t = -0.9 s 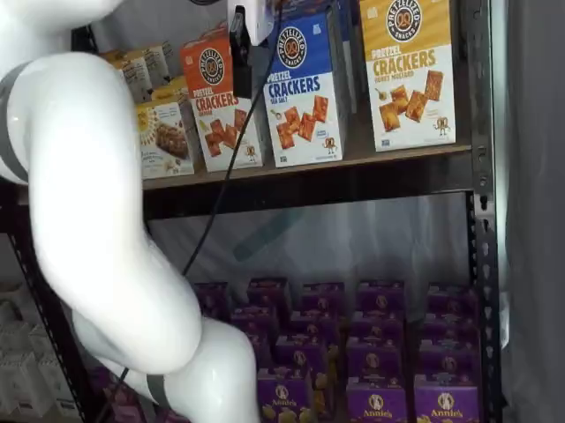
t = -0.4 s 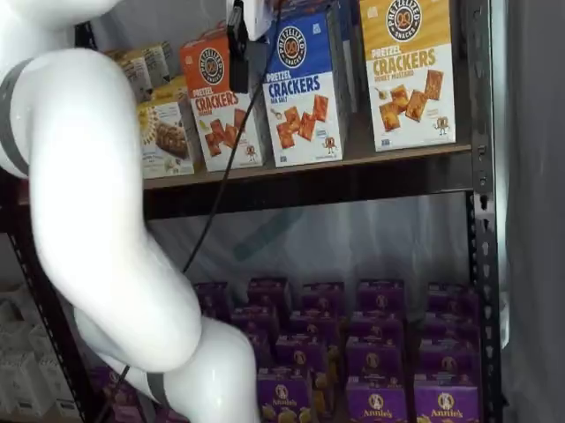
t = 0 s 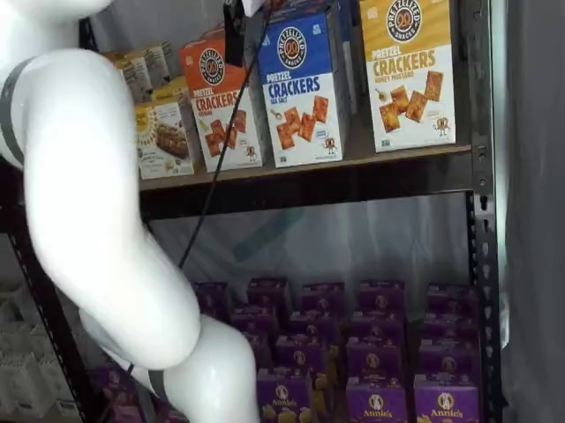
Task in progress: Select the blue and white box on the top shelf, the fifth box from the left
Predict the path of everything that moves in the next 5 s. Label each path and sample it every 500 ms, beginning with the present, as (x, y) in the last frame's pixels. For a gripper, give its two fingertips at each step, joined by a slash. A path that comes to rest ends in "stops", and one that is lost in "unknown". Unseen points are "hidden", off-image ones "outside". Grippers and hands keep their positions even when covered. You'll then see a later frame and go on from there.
blue and white pretzel cracker box: (303, 87) (303, 87) (303, 87) (302, 87) (301, 87) (301, 87) (301, 87) (301, 88) (293, 93) (283, 106) (276, 124)
black two-finger gripper: (232, 64)/(240, 65) (239, 35)/(246, 36) (266, 37)/(272, 37) (282, 47)/(288, 44) (285, 55)/(291, 50) (287, 57)/(293, 52) (289, 59)/(294, 53) (290, 62)/(296, 56) (284, 65)/(290, 59) (270, 76)/(278, 70) (261, 94)/(270, 86)

